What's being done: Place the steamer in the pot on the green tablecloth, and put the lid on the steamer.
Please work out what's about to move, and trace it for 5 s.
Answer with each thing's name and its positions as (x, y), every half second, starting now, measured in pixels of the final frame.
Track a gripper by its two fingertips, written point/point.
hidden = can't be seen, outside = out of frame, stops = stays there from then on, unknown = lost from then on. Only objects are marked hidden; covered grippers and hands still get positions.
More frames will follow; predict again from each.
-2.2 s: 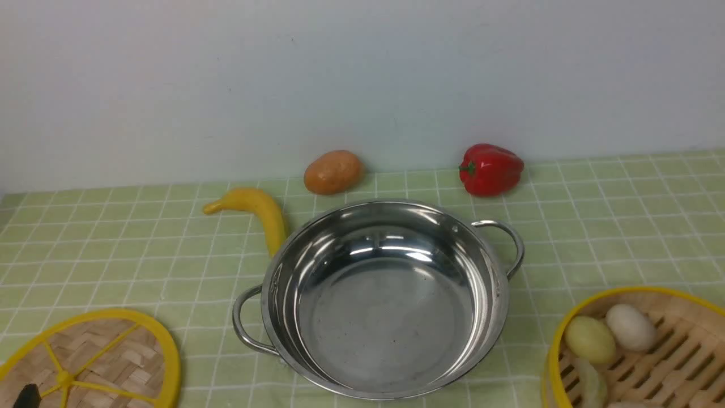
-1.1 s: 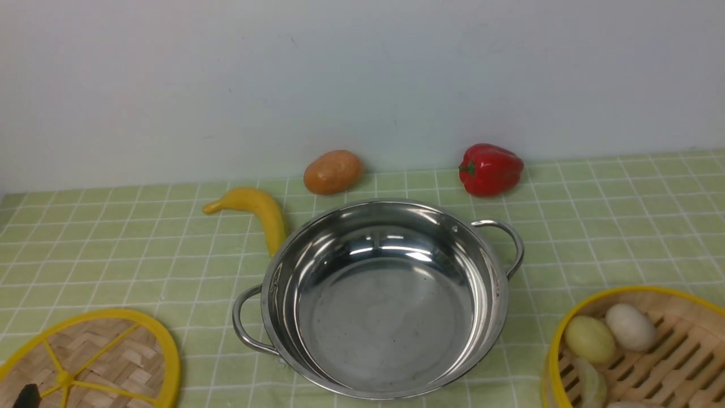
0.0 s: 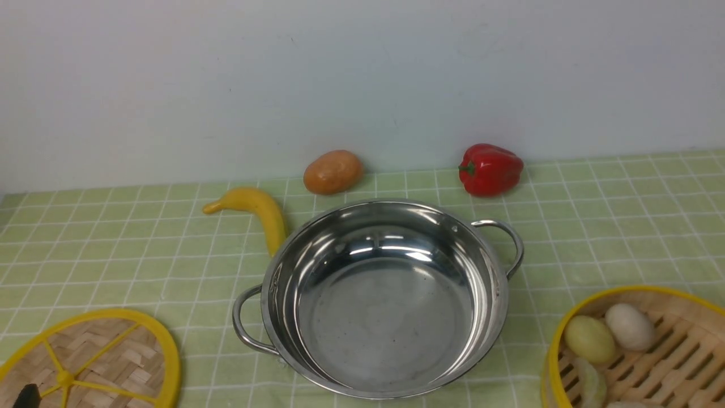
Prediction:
robot's right gripper: outside outside outside outside (570, 327)/(580, 320) (627, 398)/(645, 388) outside/(607, 407) outside/(583, 394) outside outside outside

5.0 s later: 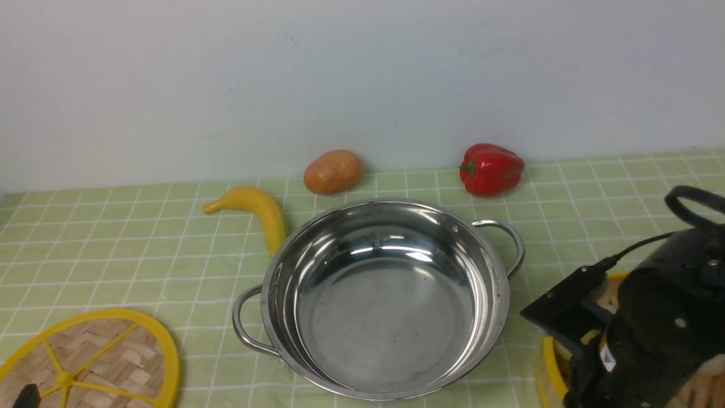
bamboo steamer with food: (643, 358) (566, 295) (488, 232) (399, 247) (388, 265) (393, 297) (387, 302) stops
robot's right gripper: outside (611, 319)/(619, 312) (489, 271)/(493, 261) (406, 316)/(406, 305) (399, 337)/(399, 326) (398, 365)/(398, 355) (393, 369)/(393, 350) (390, 330)/(395, 288) (507, 24)/(507, 24) outside outside

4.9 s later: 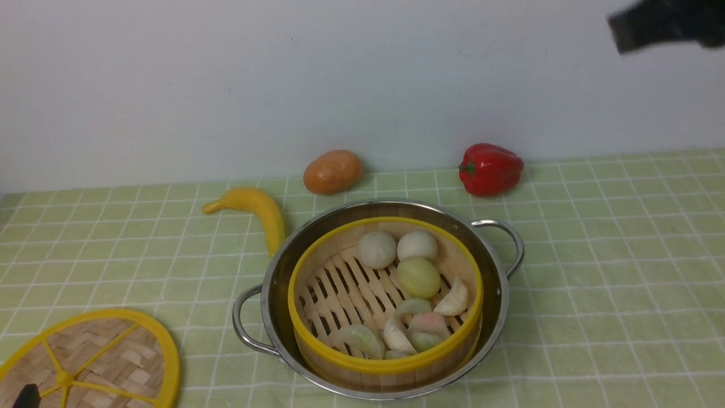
robot's left gripper: outside/(34, 396) outside/(34, 396) outside/(34, 396) outside/(34, 396) outside/(34, 396) outside/(34, 396) outside/(34, 396) outside/(34, 396) outside/(34, 394) outside outside

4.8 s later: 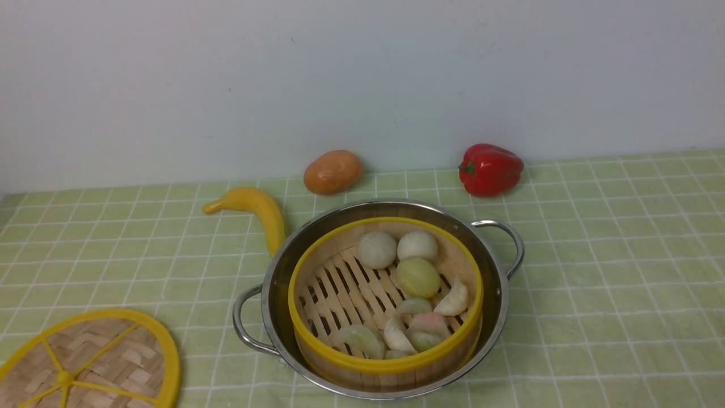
woven lid with yellow rim: (71, 381) (71, 381) (71, 381) (71, 381) (71, 381) (68, 366) (47, 294) (180, 202) (317, 239) (360, 250) (373, 256)
robot's left gripper: outside outside (27, 373)/(55, 375) (27, 360)/(54, 356) (52, 372)/(78, 366) (60, 390)/(72, 387) (33, 316)/(46, 313) (136, 171)/(146, 174) (297, 211)/(302, 221) (341, 231)/(344, 241) (351, 231)/(354, 241)

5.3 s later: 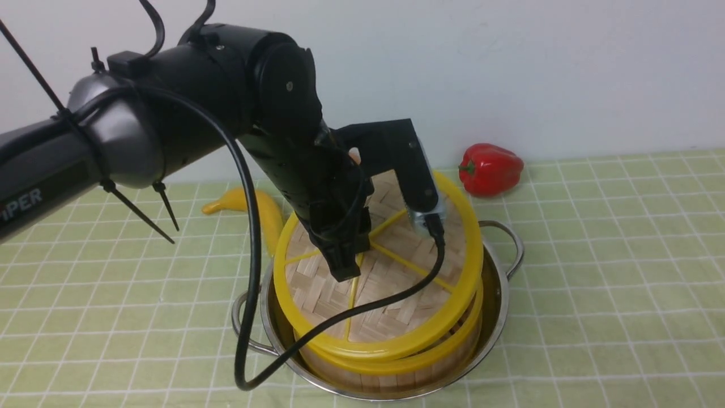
woven lid with yellow rim: (378, 262) (384, 266) (386, 273) (386, 278) (386, 284) stops
robot's left gripper: (357, 234)/(360, 244) (362, 237)/(365, 247) (371, 243)/(374, 253) (377, 246)/(379, 256) (381, 255)/(384, 264) (359, 196)/(377, 246) (240, 23)/(279, 66) (252, 48)/(268, 65) (10, 217)/(32, 216) (29, 402)/(55, 404) outside

